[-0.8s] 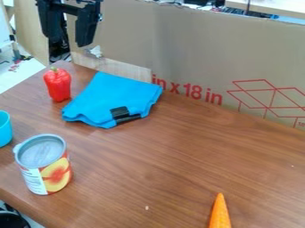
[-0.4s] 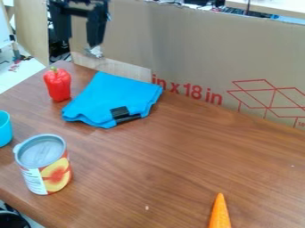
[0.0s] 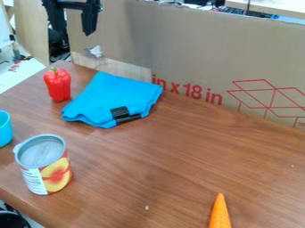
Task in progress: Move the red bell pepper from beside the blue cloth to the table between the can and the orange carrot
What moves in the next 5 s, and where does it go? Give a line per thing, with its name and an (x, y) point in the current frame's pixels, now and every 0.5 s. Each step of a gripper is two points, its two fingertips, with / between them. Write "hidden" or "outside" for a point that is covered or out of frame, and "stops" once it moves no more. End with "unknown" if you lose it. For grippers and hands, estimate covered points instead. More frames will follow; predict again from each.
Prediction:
red bell pepper: (58, 85) (58, 85) (58, 85) (58, 85) (58, 85) (54, 85) (59, 78) (94, 65) (105, 111) (108, 160) (113, 172)
black robot gripper: (59, 31)/(87, 35) (52, 42)/(78, 47) (45, 53)/(70, 59) (43, 60)/(67, 67) (45, 68)/(69, 74) (44, 71)/(56, 73) (50, 64)/(58, 66) (82, 50)/(90, 51) (94, 94)/(102, 96) (96, 141)/(104, 144) (100, 154)/(108, 157)

